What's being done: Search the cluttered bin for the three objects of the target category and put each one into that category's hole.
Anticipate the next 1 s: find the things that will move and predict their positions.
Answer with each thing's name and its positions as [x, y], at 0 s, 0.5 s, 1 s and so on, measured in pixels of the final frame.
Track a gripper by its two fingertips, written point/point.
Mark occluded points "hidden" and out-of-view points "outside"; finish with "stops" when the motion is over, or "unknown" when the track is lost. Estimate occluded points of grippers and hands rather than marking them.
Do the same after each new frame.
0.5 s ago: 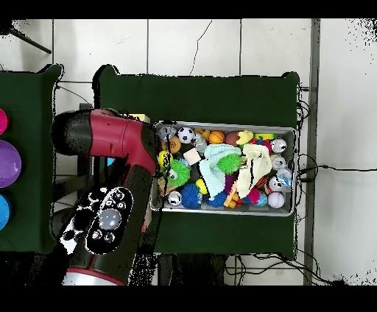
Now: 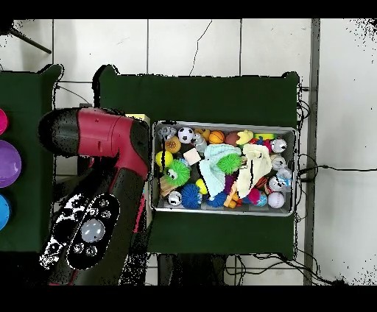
gripper: [121, 117]/[134, 119] [128, 112]/[141, 115] [147, 105]/[160, 110]

